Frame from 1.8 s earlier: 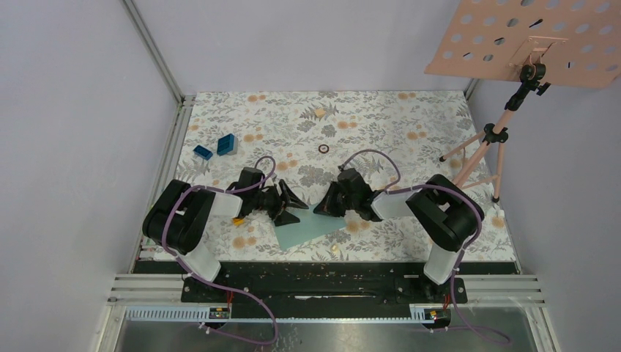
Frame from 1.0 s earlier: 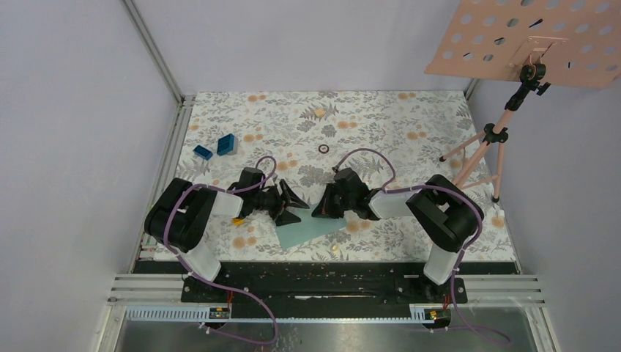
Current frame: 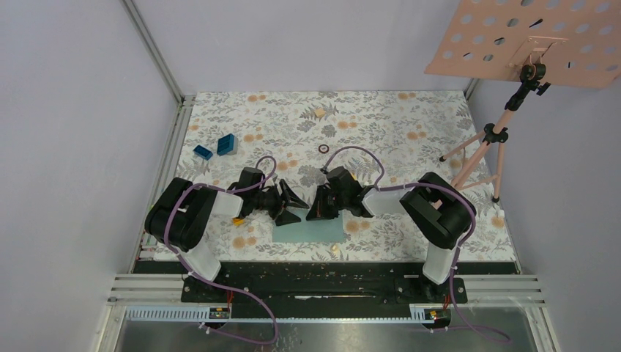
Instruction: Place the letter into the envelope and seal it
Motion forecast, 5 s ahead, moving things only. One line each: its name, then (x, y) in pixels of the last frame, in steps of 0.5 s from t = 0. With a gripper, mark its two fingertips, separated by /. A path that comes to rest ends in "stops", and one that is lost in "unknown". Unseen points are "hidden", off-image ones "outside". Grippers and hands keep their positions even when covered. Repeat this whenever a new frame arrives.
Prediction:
small cream piece: (335, 250) (333, 258) (332, 267) stops
robot's left gripper: (300, 219)/(308, 207) (300, 219)/(308, 207) (300, 219)/(308, 206) (300, 219)/(308, 206) (300, 219)/(308, 206) (300, 218)/(308, 206) (300, 217)/(307, 205) (296, 214)/(304, 202) (294, 184)/(303, 175) (329, 192)/(345, 191) (349, 194)/(366, 198)
robot's right gripper: (308, 219)/(308, 219) (307, 225)/(307, 225) (304, 229)/(304, 229) (306, 227)/(306, 227) (304, 225)/(304, 225) (313, 225)/(313, 225) (304, 223)/(304, 223) (324, 224)/(324, 224) (354, 190)/(361, 190) (404, 203)/(421, 208) (414, 214)/(431, 221)

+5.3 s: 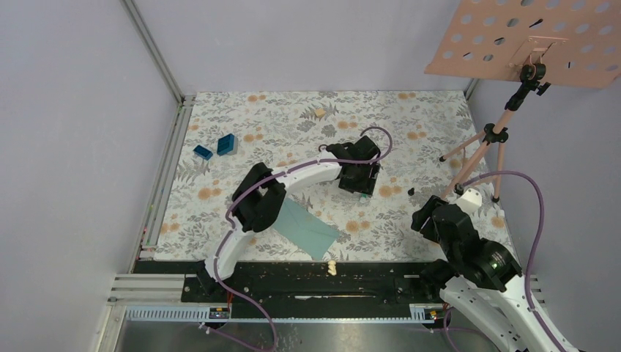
green and white glue stick: (364, 192) hidden hidden hidden (355, 185) (353, 186) (351, 187) (348, 184) (336, 159) (327, 141) (321, 142)
robot's left gripper: (354, 191)/(370, 195) (360, 194)/(370, 198) (358, 204)/(361, 206) (360, 204)/(362, 205) (356, 189)/(357, 190) (356, 189)/(357, 190) (352, 192)/(355, 195) (356, 189)/(356, 190) (343, 159)/(343, 159) (336, 143)/(333, 143) (331, 144)/(327, 145)
robot's right gripper: (414, 214)/(431, 221) (414, 213)/(431, 221) (411, 214)/(432, 223) (395, 203)/(412, 210) (361, 185)/(373, 185) (354, 175)/(359, 175) (349, 176)/(350, 176) (349, 177)/(351, 177) (354, 185)/(358, 179) (343, 180)/(330, 172) (330, 168)/(315, 161)

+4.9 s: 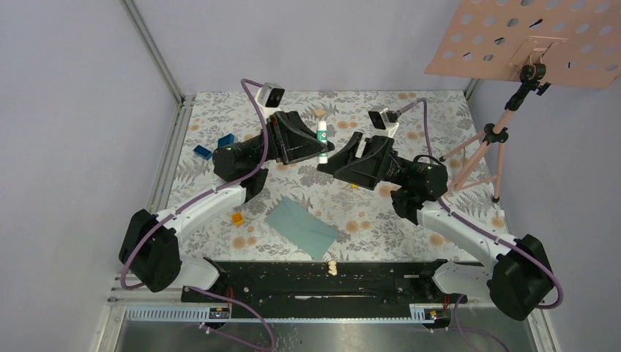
robot's right gripper: (333, 172)/(318, 165) (324, 165)/(309, 159) (321, 164)/(309, 160) (314, 162)/(310, 161) (316, 159)/(312, 158) (313, 159)/(309, 158) (314, 159)/(307, 158) (310, 157)/(310, 157) (312, 161)/(310, 160) (314, 162)/(315, 161) (314, 159)/(320, 157)

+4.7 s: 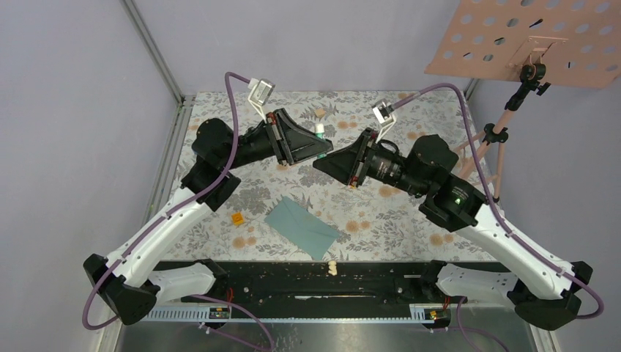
green and white glue stick: (320, 142) (317, 140) (310, 139) (303, 141) (299, 142) (297, 143) (302, 139) (311, 139) (317, 150) (312, 146) (306, 145)
robot's left gripper: (333, 142)/(333, 144) (333, 146)/(335, 147) (323, 136)/(319, 137) (314, 141)/(308, 143) (312, 140)/(307, 142) (311, 142)/(305, 144) (317, 138)/(316, 140) (322, 139)/(324, 140) (325, 150)/(328, 151) (322, 145)/(324, 146) (318, 142)/(316, 144)
robot's right gripper: (314, 161)/(316, 160) (312, 177)/(327, 168) (319, 180)/(313, 170) (313, 168)/(299, 161) (312, 162)/(296, 157) (298, 161)/(294, 160) (300, 158)/(300, 157) (304, 156)/(307, 155) (315, 166)/(319, 164) (328, 174)/(345, 164) (315, 190)/(313, 175)

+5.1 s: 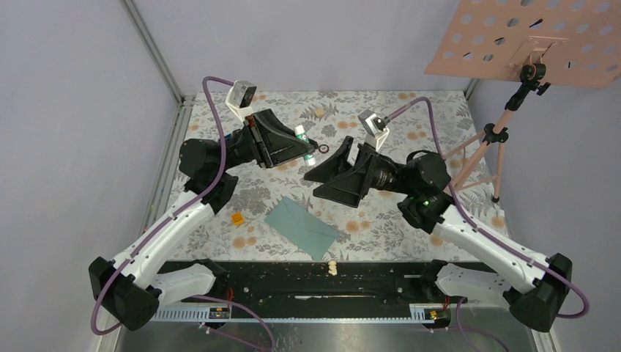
green and white glue stick: (305, 146) (304, 148) (303, 149) (303, 149) (303, 148) (305, 146) (301, 156) (295, 168) (292, 175) (294, 173) (295, 171)
robot's left gripper: (317, 143)/(314, 144) (316, 145)/(312, 147) (315, 146)/(312, 148) (316, 148)/(312, 150) (314, 147)/(312, 149) (318, 146)/(318, 148) (322, 152)/(322, 154) (303, 177)/(303, 184) (301, 175)/(302, 182) stops
robot's right gripper: (313, 189)/(305, 174) (307, 176)/(293, 171) (299, 174)/(294, 172) (300, 174)/(294, 173) (293, 172)/(290, 171) (299, 167)/(301, 165) (318, 173)/(329, 166) (405, 183)/(424, 182) (444, 203)/(472, 213) (428, 207)/(463, 214) (439, 214)/(467, 232)

